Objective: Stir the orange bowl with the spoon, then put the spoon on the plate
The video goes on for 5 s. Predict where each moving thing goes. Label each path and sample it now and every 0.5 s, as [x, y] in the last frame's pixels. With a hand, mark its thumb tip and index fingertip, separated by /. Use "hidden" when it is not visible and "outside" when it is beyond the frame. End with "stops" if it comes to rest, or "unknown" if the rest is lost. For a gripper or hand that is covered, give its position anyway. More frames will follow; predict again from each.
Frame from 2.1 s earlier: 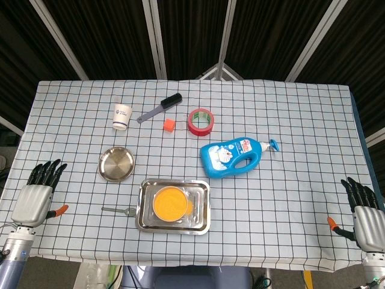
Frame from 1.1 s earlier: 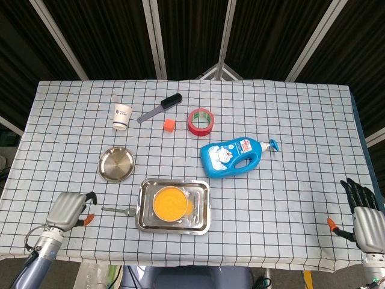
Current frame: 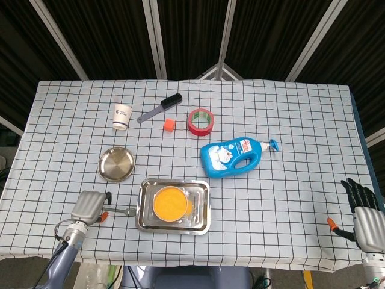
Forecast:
translucent grey spoon: [120, 211] [120, 211] [119, 211] [119, 208] [119, 201] [138, 200] [154, 200] [159, 198] stops
left robot hand: [108, 213]/[109, 204] [109, 212]/[111, 206] [110, 211]/[111, 207] [109, 207]/[110, 203] [107, 199]/[108, 195] [125, 197]/[126, 193] [142, 198]/[144, 193] [141, 199]/[144, 188] [141, 197]/[144, 187] [145, 196]/[146, 190] [146, 197]/[148, 191]

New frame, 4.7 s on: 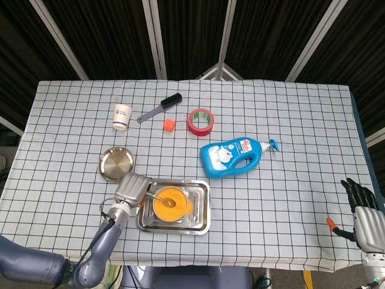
translucent grey spoon: [160, 199] [160, 199] [160, 199] [160, 199] [160, 200] [159, 200] [158, 197] [159, 194] [162, 191] [164, 189] hidden
left robot hand: [146, 196]/[147, 191] [147, 197]/[148, 192] [148, 197]/[149, 192] [148, 198]/[150, 192] [149, 198]/[150, 193] [147, 197]/[149, 192] [147, 194]/[149, 189] [149, 190]/[153, 186] [156, 187]/[161, 183] [163, 185]/[170, 183] [170, 187]/[177, 186]

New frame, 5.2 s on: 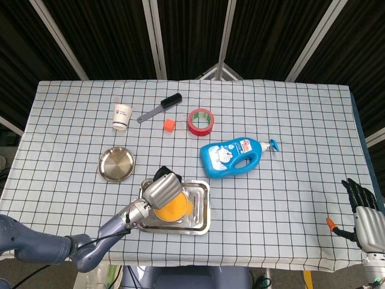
left robot hand: [171, 188]/[178, 186] [172, 196]/[179, 194] [174, 202]/[181, 200] [170, 194]/[177, 192] [171, 192]/[179, 191] [173, 198]/[180, 196] [171, 204]/[178, 202] [170, 206]/[177, 204] [168, 204]/[175, 202] [168, 207]/[175, 206] [164, 203]/[171, 201]

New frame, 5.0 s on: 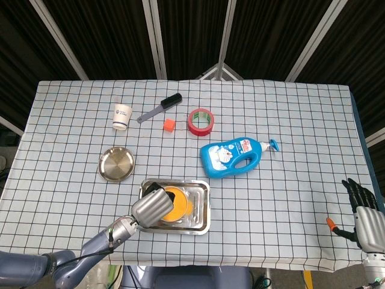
translucent grey spoon: hidden hidden [165, 199] [166, 205] [164, 205] [165, 202] [168, 196] [170, 192] hidden hidden hidden
left robot hand: [164, 203]/[171, 201] [163, 196]/[170, 194] [162, 195]/[170, 192] [164, 201]/[171, 199] [162, 201]/[170, 199] [164, 196]/[170, 194] [166, 190]/[173, 188] [167, 187]/[174, 185] [171, 191]/[177, 190] [171, 195]/[178, 193] [169, 197]/[176, 195]

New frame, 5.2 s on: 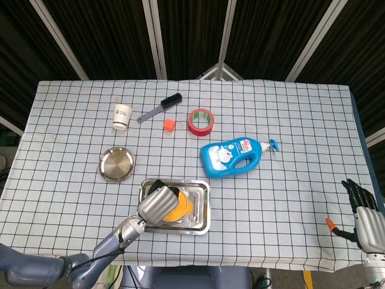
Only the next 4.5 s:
translucent grey spoon: hidden hidden hidden hidden [153, 179] [115, 159] [107, 163] [104, 167] stops
left robot hand: [168, 198]/[176, 196] [166, 197]/[174, 196] [163, 198]/[173, 199] [156, 188]/[164, 187] [147, 175]/[153, 172] [108, 158]/[111, 154] [98, 162]/[101, 157] [96, 165]/[100, 155] [84, 166]/[85, 156] [60, 172]/[53, 178]

